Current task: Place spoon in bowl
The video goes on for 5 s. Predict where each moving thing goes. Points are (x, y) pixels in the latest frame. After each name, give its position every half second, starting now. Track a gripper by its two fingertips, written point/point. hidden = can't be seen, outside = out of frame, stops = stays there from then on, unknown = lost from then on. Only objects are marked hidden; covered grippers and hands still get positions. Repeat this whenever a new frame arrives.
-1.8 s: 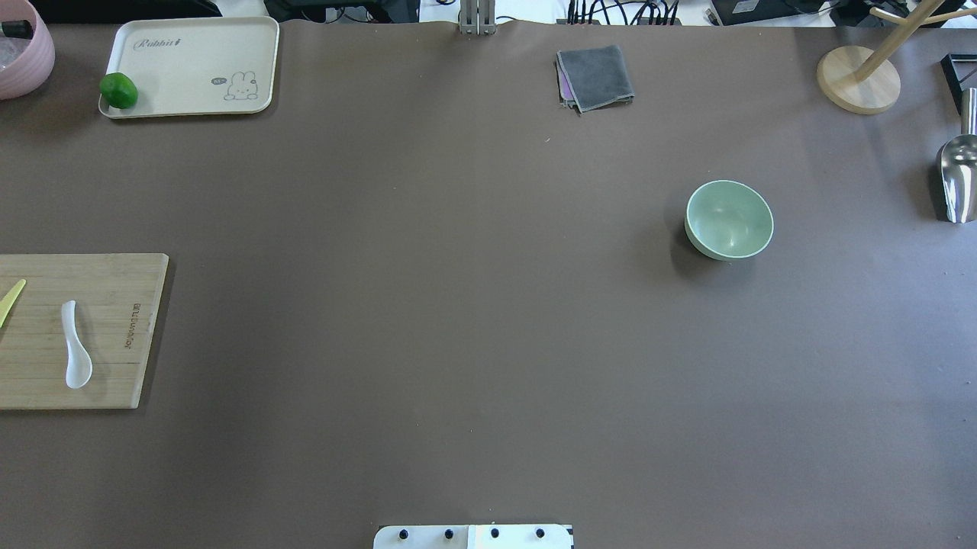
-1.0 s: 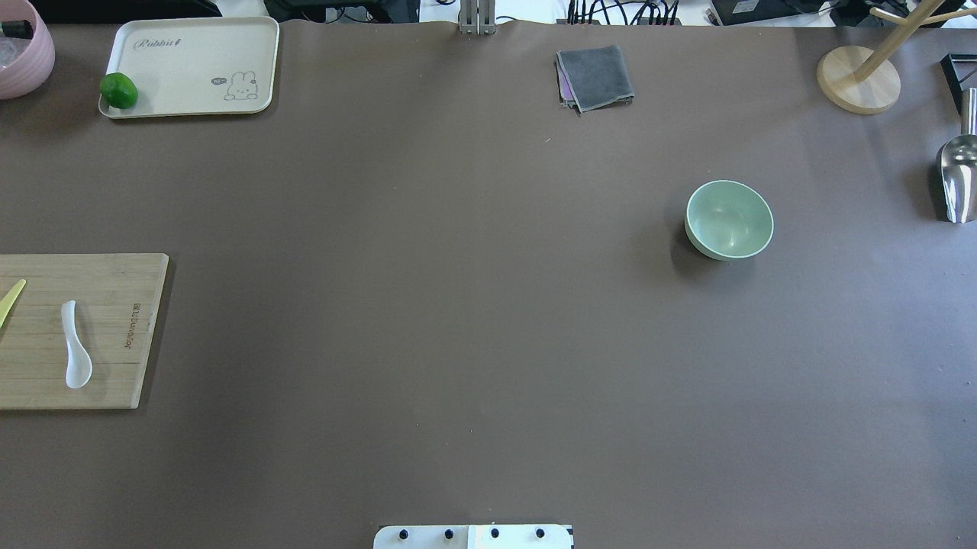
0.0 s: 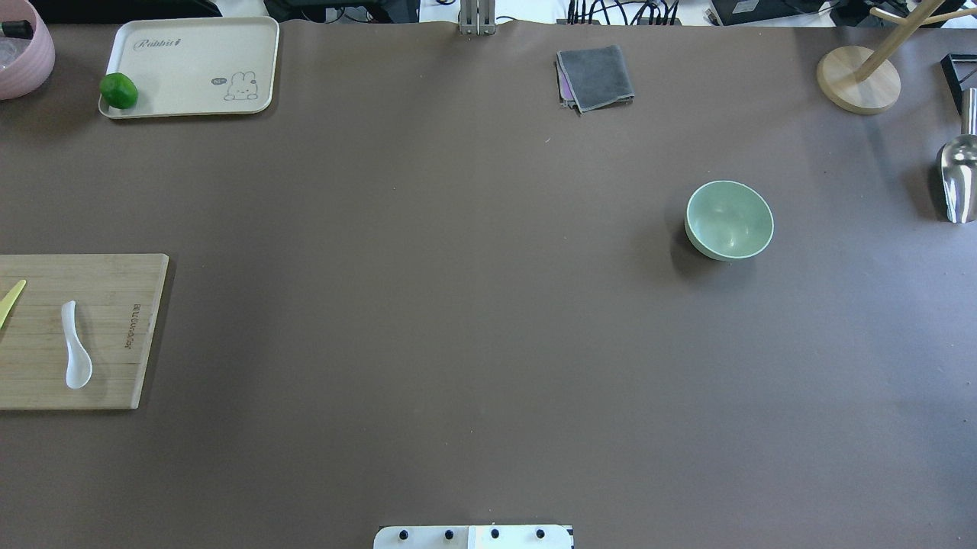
light green bowl: (728, 221) (728, 221) (728, 221) (720, 219) (691, 209) (617, 211) (498, 245) (448, 273) (446, 282) stops
robot's left gripper: outside outside outside outside outside outside outside outside outside (36, 246)/(86, 240) (15, 296)/(69, 283)
robot's right gripper: outside (840, 198)/(900, 206) (756, 210)/(802, 222) (747, 225)/(778, 235) (727, 222)/(729, 223) (633, 222)/(635, 223) (515, 278)/(517, 280) (478, 283)/(492, 293) (483, 237)/(535, 269) (609, 190)/(672, 211) (783, 159)/(850, 161)

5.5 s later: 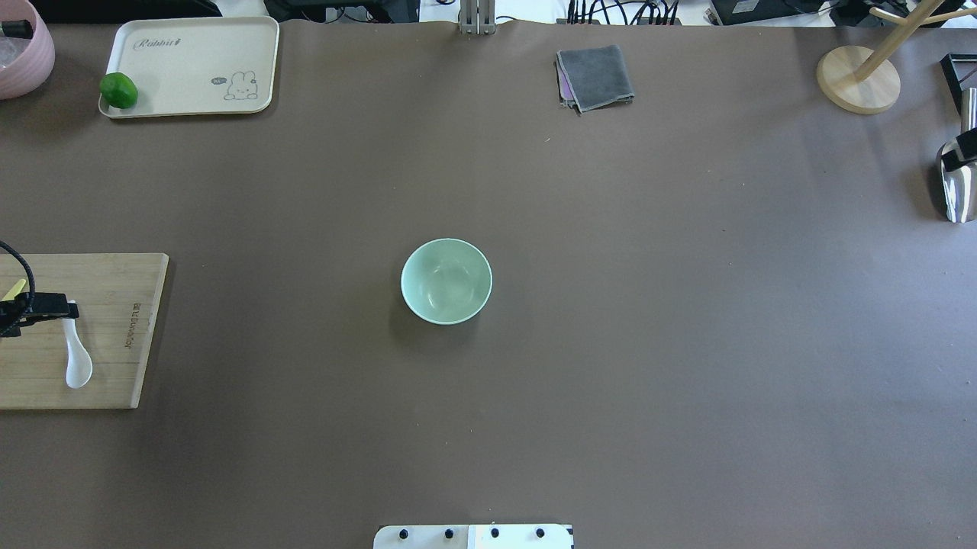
white soup spoon: (75, 348) (74, 348) (72, 349) (97, 337) (160, 308) (309, 270) (432, 265) (445, 268) stops
robot's left gripper: (38, 322)/(88, 307) (64, 332)/(104, 319) (75, 332)/(99, 324) (93, 326)/(102, 324) (162, 292)/(171, 289) (318, 248)/(326, 244) (429, 246)/(437, 241) (433, 252)/(451, 241) (388, 268)/(439, 247) (268, 258)/(333, 254) (55, 203)/(134, 225)
robot's right gripper: (946, 165)/outside outside outside outside outside outside outside outside outside outside outside

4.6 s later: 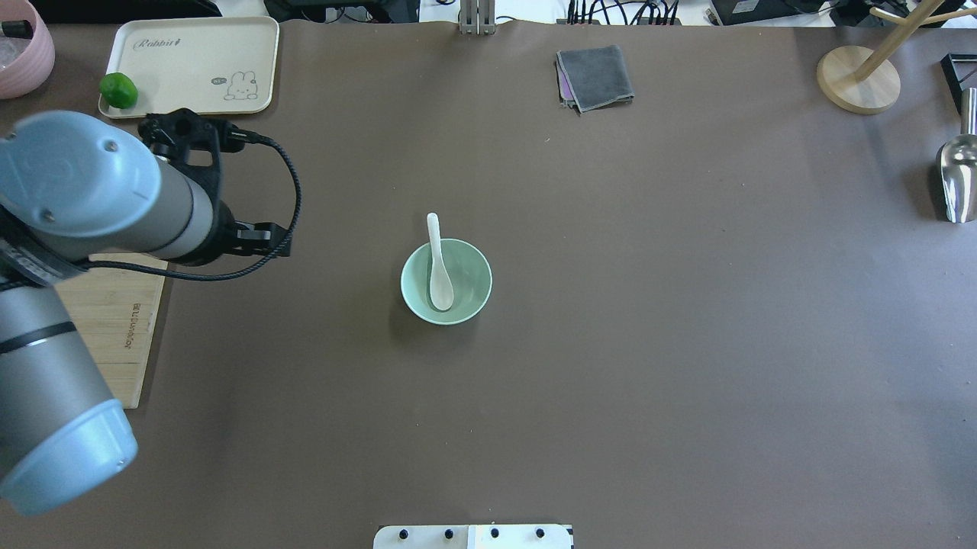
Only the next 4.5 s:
robot's left gripper: (216, 246)/(287, 250) outside/(42, 211) outside outside outside outside outside outside outside outside

